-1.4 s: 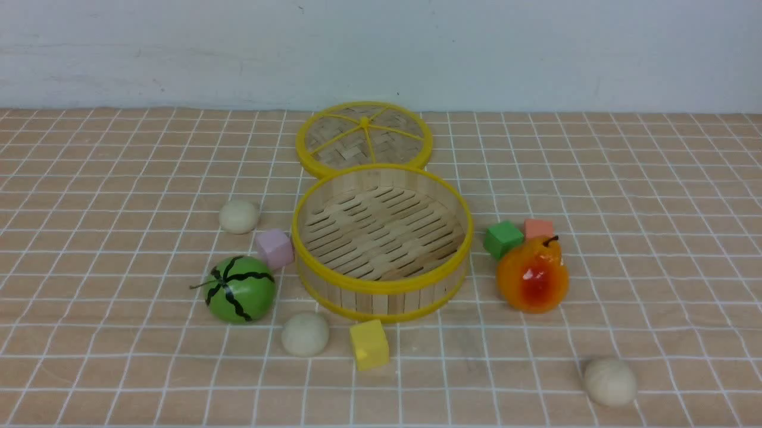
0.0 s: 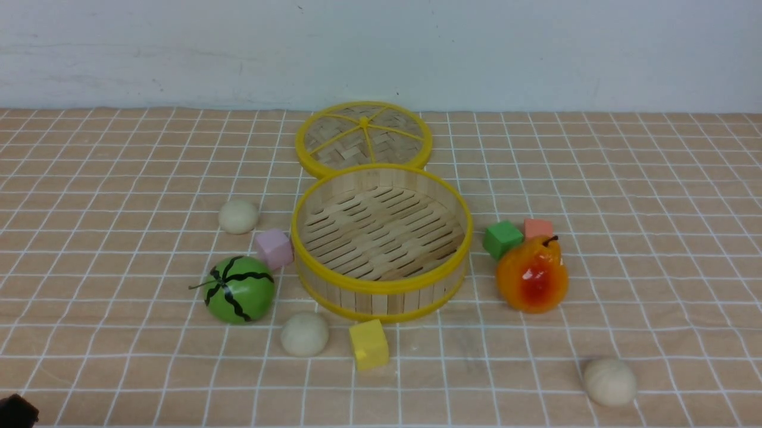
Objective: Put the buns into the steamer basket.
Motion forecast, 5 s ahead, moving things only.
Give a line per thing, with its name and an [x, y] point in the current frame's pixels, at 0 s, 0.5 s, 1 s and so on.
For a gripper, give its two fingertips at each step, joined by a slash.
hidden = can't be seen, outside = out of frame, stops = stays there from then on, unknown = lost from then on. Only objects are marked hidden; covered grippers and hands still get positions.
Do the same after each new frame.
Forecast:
white bun: [305, 334] [305, 334] [305, 334] [305, 334] [305, 334] [305, 324] [307, 308] [327, 252] [356, 254] stops
robot's left gripper: [16, 413]/[22, 411] outside [55, 398]/[65, 397] [186, 322]/[196, 321] [293, 313]/[306, 316] [294, 322]/[313, 327] [303, 326]/[311, 329] [323, 229]/[323, 229] [357, 253]/[360, 254] [331, 207]/[369, 214] [202, 176]/[230, 175]

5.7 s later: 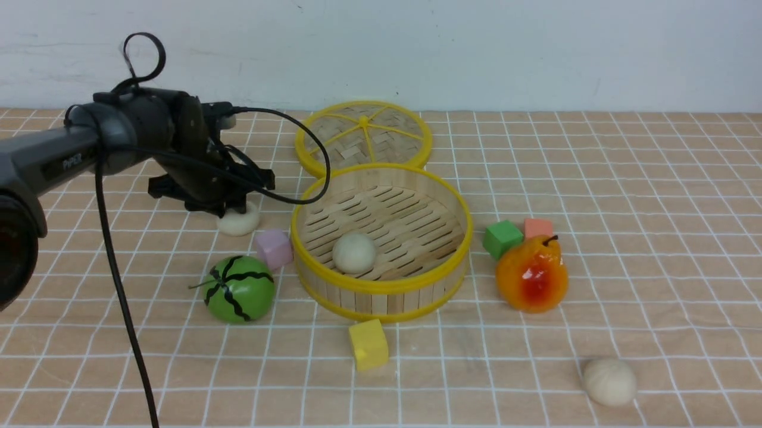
white bun: [239, 218] [243, 181] [385, 197] [386, 219] stops
robot's left gripper: [227, 210]/[247, 209] [244, 170]/[244, 170] [386, 182]/[388, 182] [370, 179]/[405, 180] outside outside [9, 359]/[9, 359] [15, 323]/[15, 323] outside outside outside

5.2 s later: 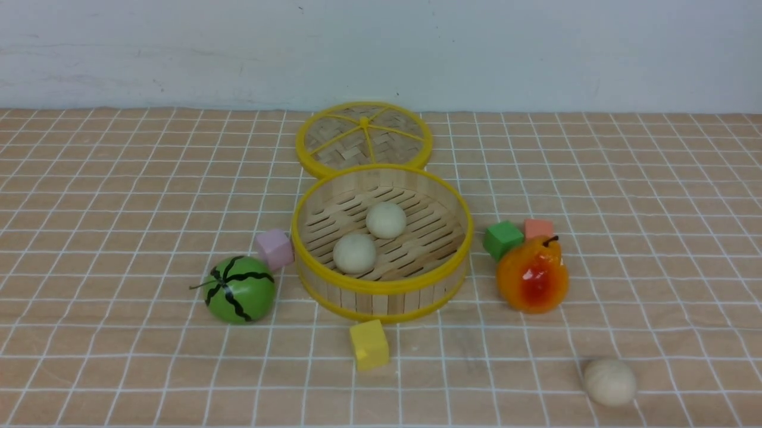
white bun: [611, 382] [611, 382] [611, 382] [611, 382] [611, 382] [611, 382] [611, 383] [608, 376] [514, 277] [430, 235] [422, 245]
robot's right gripper: outside outside outside outside [743, 347]/outside [646, 351]/[678, 341] [594, 360]/[624, 351] [607, 366]/[609, 366] [518, 256]/[520, 255] [429, 223]/[432, 222] [410, 236]/[435, 235]

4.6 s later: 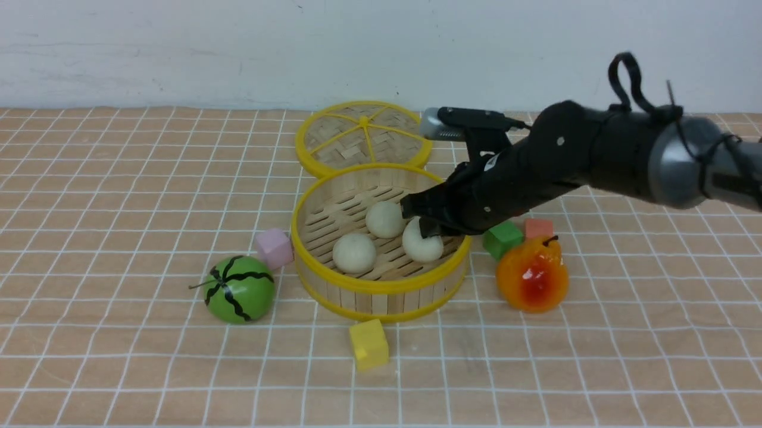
robot's right gripper: [423, 227]/[427, 227] [410, 233]/[442, 230] [602, 128]/[622, 123] outside outside outside outside outside stops

